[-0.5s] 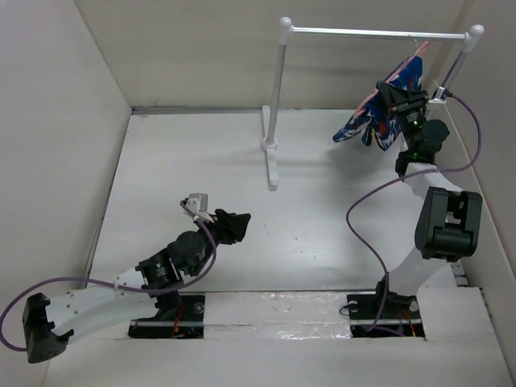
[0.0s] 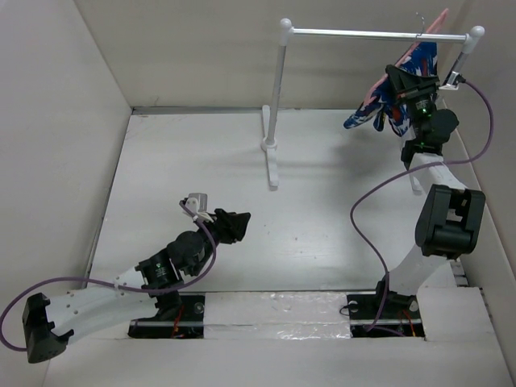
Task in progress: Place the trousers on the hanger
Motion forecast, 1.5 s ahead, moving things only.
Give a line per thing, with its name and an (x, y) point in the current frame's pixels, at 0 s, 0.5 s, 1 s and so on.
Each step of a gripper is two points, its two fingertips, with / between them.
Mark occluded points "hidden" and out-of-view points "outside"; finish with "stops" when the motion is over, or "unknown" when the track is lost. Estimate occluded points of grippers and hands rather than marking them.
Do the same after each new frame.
pink clothes hanger: (407, 53) (398, 69) (392, 75) (395, 74)
blue patterned trousers: (398, 94) (391, 102) (381, 109) (381, 110)
robot's left gripper: (235, 212)/(246, 212) (235, 211)/(245, 212) (233, 209)/(245, 209) (223, 190)/(241, 189)
robot's right gripper: (391, 64)/(390, 65) (384, 74)/(384, 76) (390, 75)/(386, 83) (403, 85)/(404, 83)

